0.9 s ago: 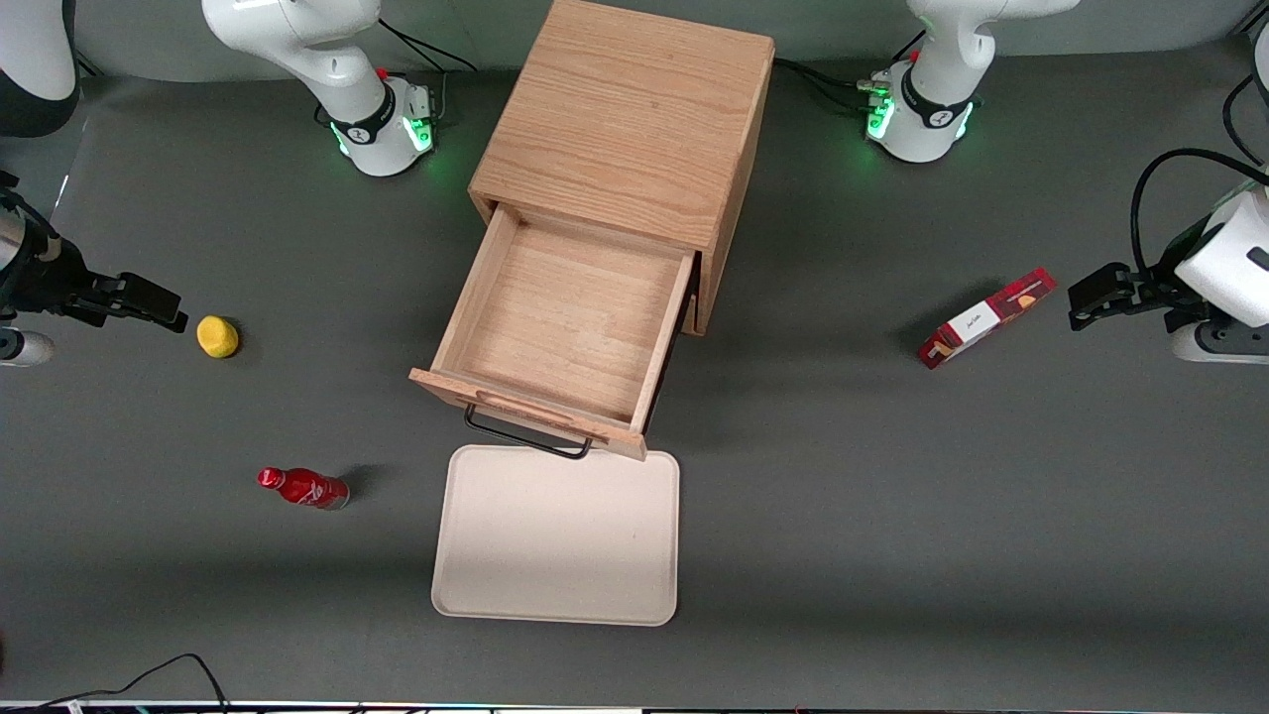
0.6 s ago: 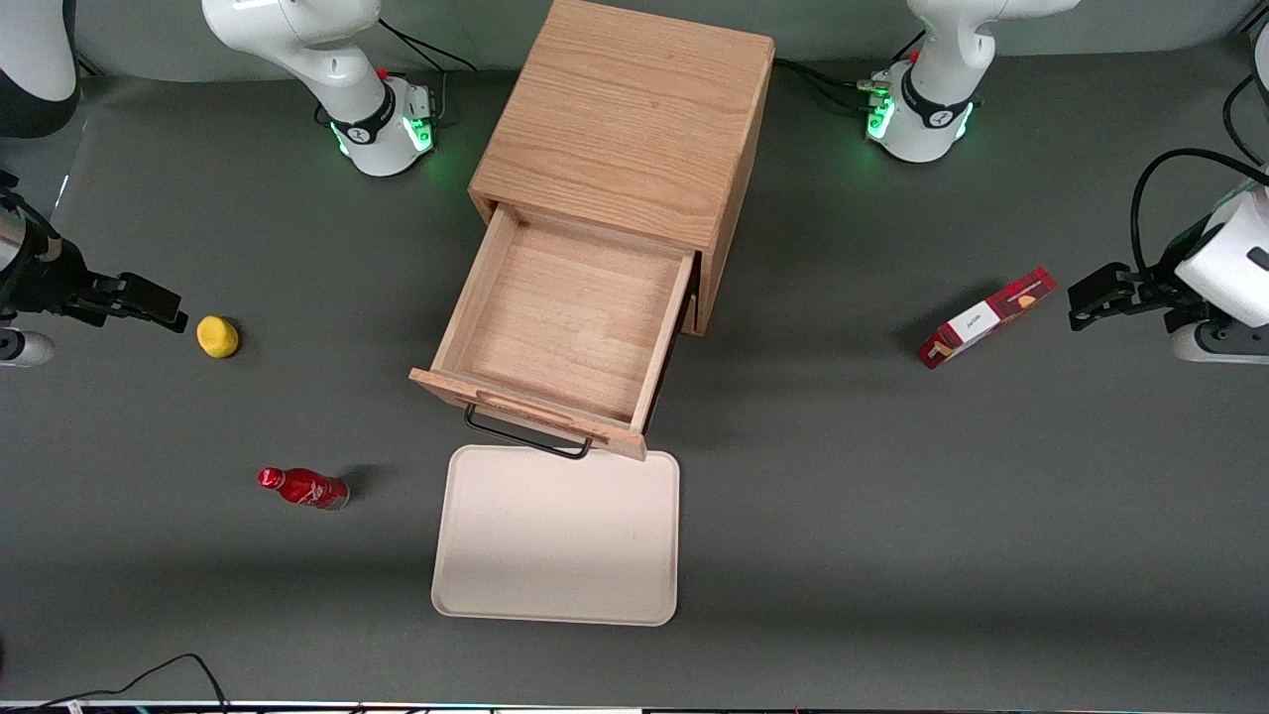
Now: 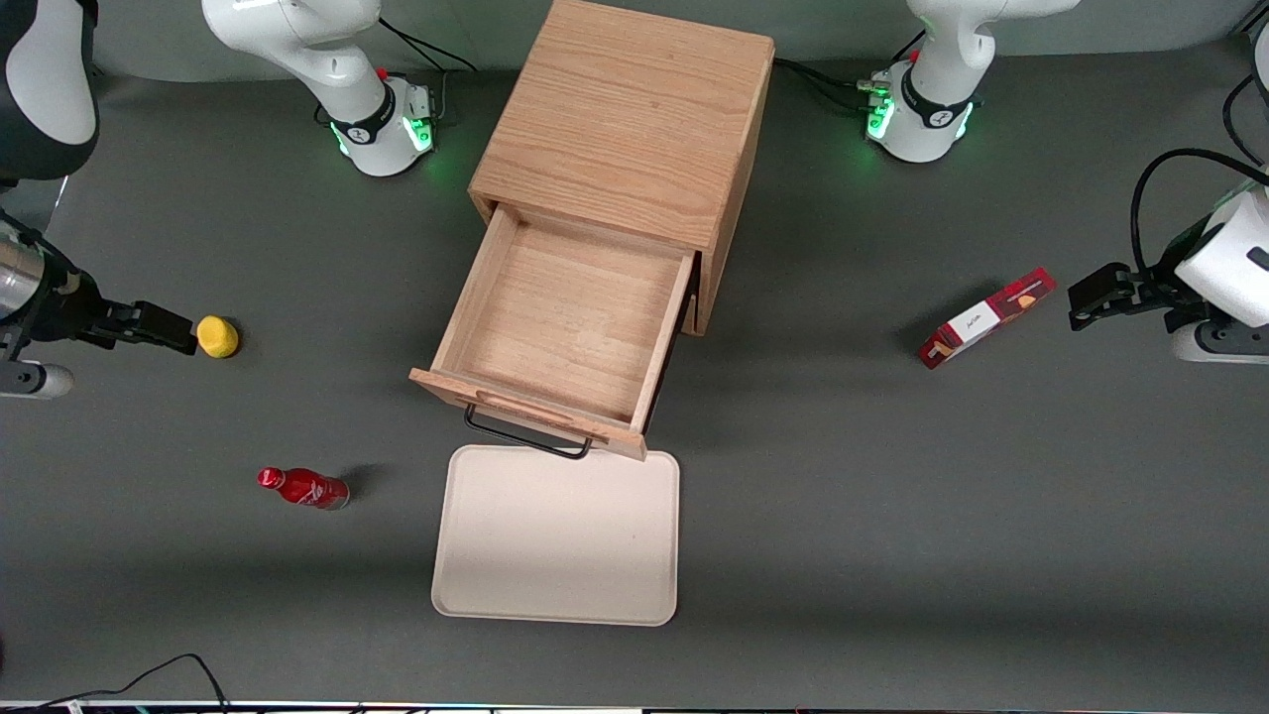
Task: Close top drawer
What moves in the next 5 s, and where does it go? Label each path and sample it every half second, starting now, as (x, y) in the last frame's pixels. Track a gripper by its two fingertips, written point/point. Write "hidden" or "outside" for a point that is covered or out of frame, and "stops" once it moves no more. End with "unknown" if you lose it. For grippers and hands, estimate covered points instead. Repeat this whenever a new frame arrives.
wooden top drawer: (565, 323) (565, 323) (565, 323) (565, 323) (565, 323) (565, 323) (565, 323) (568, 314) (576, 288) (584, 264) (590, 246)
gripper: (119, 342)/(193, 348) (138, 401)/(217, 394) (196, 470)/(276, 446) (286, 520)/(359, 489) (352, 518)/(420, 481) (441, 488)/(493, 439) (464, 480)/(507, 427) (474, 472)/(513, 419) (499, 446)/(534, 393) (522, 425)/(553, 371) (535, 402)/(564, 348)

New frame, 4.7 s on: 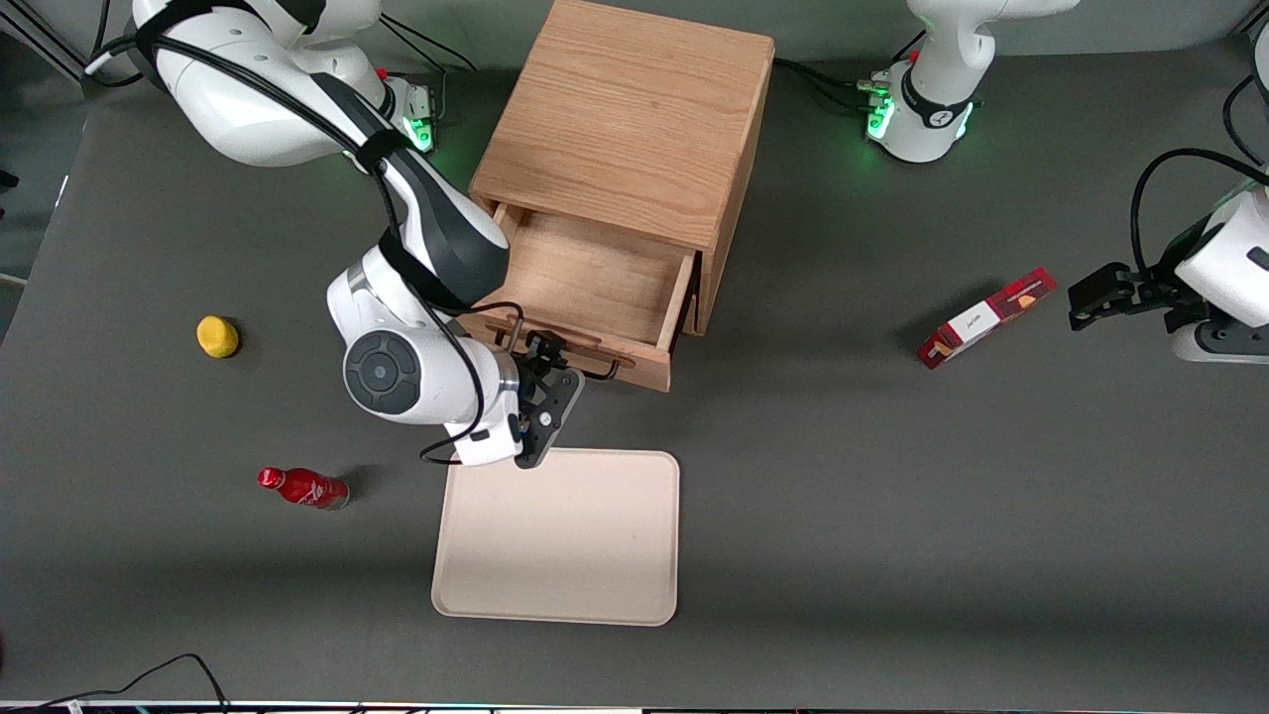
wooden top drawer: (587, 256) (592, 239) (598, 222) (603, 206) (609, 189) (614, 172) stops
gripper: (530, 416)/(560, 361) (535, 390)/(565, 335) (539, 369)/(568, 315) (552, 349)/(581, 295) (558, 323)/(586, 270) (562, 308)/(589, 254) (561, 300)/(587, 245) (547, 283)/(575, 226) (467, 314)/(511, 260) (290, 323)/(356, 284) (115, 319)/(192, 303)

